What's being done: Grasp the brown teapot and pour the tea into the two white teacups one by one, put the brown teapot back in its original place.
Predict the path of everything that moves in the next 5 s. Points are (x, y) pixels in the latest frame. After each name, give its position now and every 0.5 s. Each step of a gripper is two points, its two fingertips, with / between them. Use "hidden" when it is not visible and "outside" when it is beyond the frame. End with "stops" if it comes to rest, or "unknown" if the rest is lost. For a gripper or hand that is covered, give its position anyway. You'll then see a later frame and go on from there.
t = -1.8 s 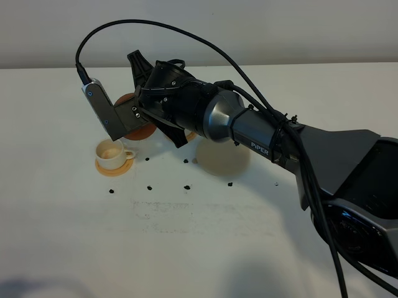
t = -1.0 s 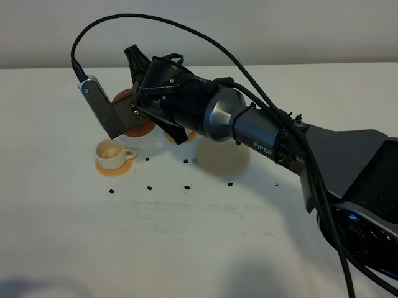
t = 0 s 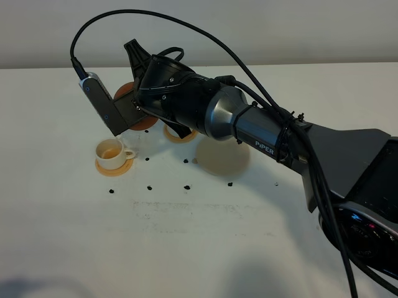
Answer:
brown teapot: (136, 106) (137, 104) (138, 101) (139, 99) (140, 100) (141, 100) (140, 104) (139, 110) (123, 116) (120, 107) (126, 118)
black robot gripper: (159, 103)/(157, 97) (160, 100)/(158, 94) (161, 97)/(159, 91) (161, 94)/(159, 88) (162, 95)/(160, 89) (163, 95)/(161, 89) (163, 100)/(161, 94) (163, 109)/(161, 102) (150, 121)/(150, 115) (150, 114)/(150, 108) (156, 125)/(155, 119)

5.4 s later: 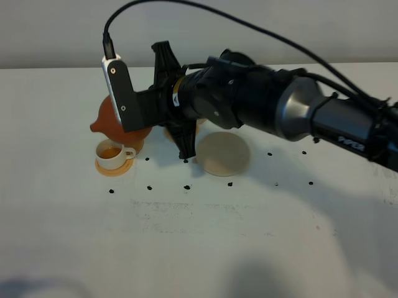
brown teapot: (125, 119) (127, 114) (130, 113) (133, 112) (132, 110) (130, 107) (129, 104) (128, 101) (131, 100) (136, 105) (135, 103)
black robot gripper: (155, 125)/(155, 119) (155, 118)/(154, 112) (157, 113)/(155, 107) (158, 108)/(157, 102) (156, 103)/(154, 97) (153, 99)/(150, 94) (152, 96)/(150, 91) (151, 93)/(149, 88) (153, 92)/(151, 86) (158, 96)/(155, 90) (156, 93)/(154, 87)

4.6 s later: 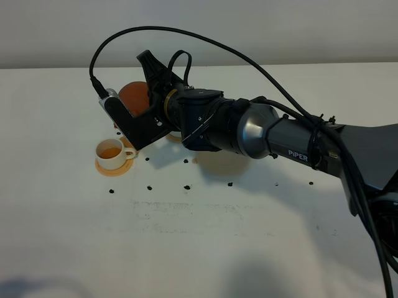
brown teapot: (137, 106) (134, 102) (133, 101) (132, 100) (131, 100) (130, 99) (129, 98) (130, 97) stops
black robot gripper: (159, 97)/(156, 91) (156, 92)/(153, 86) (154, 91)/(151, 85) (153, 90)/(150, 84) (151, 89)/(149, 83) (151, 88)/(148, 83) (150, 87)/(147, 81) (150, 85)/(148, 80) (150, 84)/(148, 79) (149, 83)/(146, 78) (148, 82)/(145, 77)

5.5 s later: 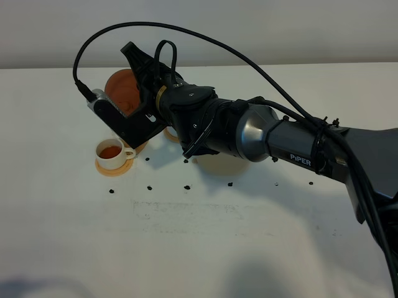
brown teapot: (127, 94) (126, 93) (126, 93) (126, 93) (136, 90) (160, 87) (218, 108) (222, 120) (227, 129) (234, 135) (233, 133)
black robot gripper: (146, 81)/(143, 76) (146, 81)/(143, 76) (146, 81)/(142, 76) (146, 81)/(142, 76) (158, 85)/(157, 80) (186, 96)/(188, 90) (241, 120)/(244, 115) (246, 133)/(249, 128) (251, 142)/(255, 137) (256, 148)/(259, 143) (255, 146)/(259, 141)

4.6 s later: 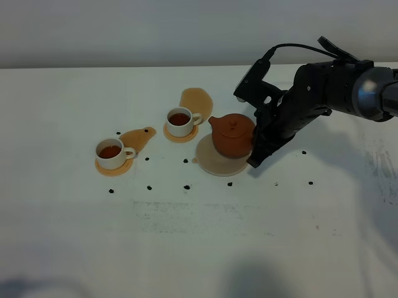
brown teapot: (234, 135) (233, 133) (230, 136) (228, 141) (228, 144) stops
black robot gripper: (256, 148)/(260, 143) (255, 146)/(259, 141) (252, 149)/(256, 144) (250, 153)/(254, 148) (249, 157)/(253, 152) (247, 158)/(253, 152) (243, 161)/(259, 148) outside outside outside outside

